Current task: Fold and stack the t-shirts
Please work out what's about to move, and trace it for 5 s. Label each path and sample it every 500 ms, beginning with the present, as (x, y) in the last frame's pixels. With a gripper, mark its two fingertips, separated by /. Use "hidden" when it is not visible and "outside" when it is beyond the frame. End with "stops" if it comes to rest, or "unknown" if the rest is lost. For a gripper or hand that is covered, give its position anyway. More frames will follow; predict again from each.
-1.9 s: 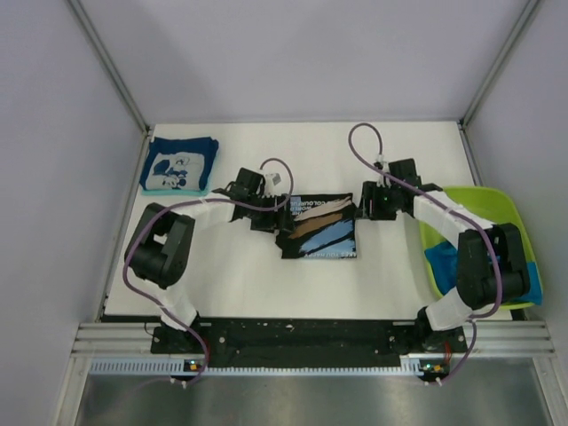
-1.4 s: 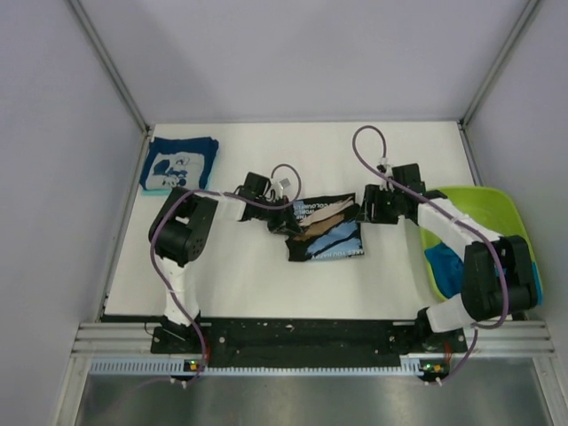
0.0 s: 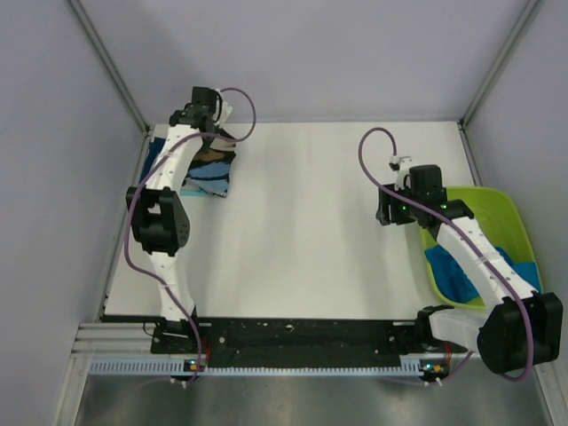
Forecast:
black t-shirt with paint stripes: (209, 164) (198, 158) (183, 158) (170, 164) (165, 168) (165, 169) (165, 169) (165, 169) (164, 168) (171, 168) (175, 168)
robot's left gripper: (193, 149)/(193, 149) (175, 146)/(175, 146) (151, 140)/(151, 140) (138, 136)/(165, 149) (187, 136)/(200, 142) (194, 147)/(200, 150) (183, 157)/(192, 161) (180, 155)/(192, 160) (188, 165)/(188, 165) (199, 161)/(199, 161) (207, 171)/(213, 175)

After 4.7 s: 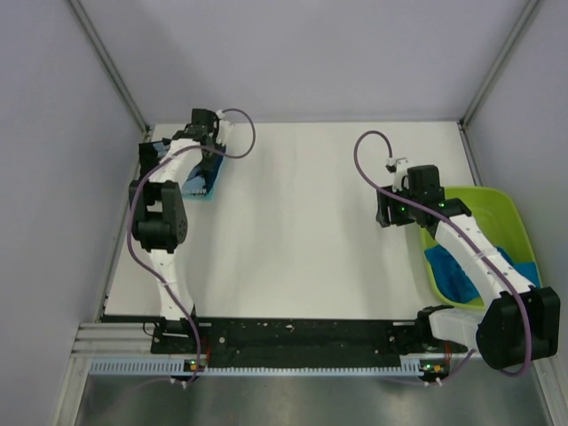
robot's left gripper: (205, 167)/(205, 167) (208, 170)/(220, 177) (196, 181)/(211, 191) (204, 190)/(204, 190) (204, 205)/(204, 205) (205, 198)/(221, 212) (207, 123)/(218, 130) (211, 141)/(219, 146) (210, 146)/(216, 150) (215, 150)/(215, 150) (220, 138)/(220, 138)

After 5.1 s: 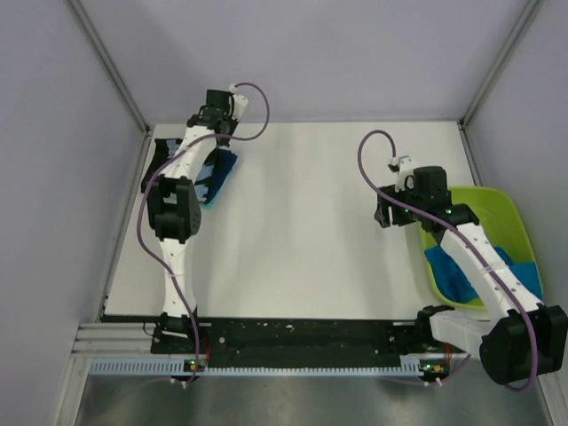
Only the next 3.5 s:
black t-shirt with paint stripes: (181, 169) (181, 169) (180, 170) (181, 168) (171, 172) stops
navy t-shirt with cartoon print: (193, 170) (193, 170) (193, 170) (193, 170) hidden hidden (179, 170) (179, 170)
teal folded t-shirt: (192, 176) (192, 176) (192, 176) (192, 176) hidden hidden (178, 175) (178, 175)
robot's left gripper: (221, 140)/(221, 140) (228, 153)/(241, 161) (247, 151)/(247, 151) (225, 172)/(225, 172) (210, 166)/(210, 166) (224, 161)/(242, 175) (202, 228)/(228, 238) (200, 224)/(227, 231)
robot's right gripper: (376, 216)/(396, 210) (376, 216)/(396, 210) (377, 215)/(397, 209) (377, 214)/(397, 209) (377, 214)/(397, 209) (374, 215)/(395, 209) (363, 227)/(388, 220) (371, 222)/(398, 215)

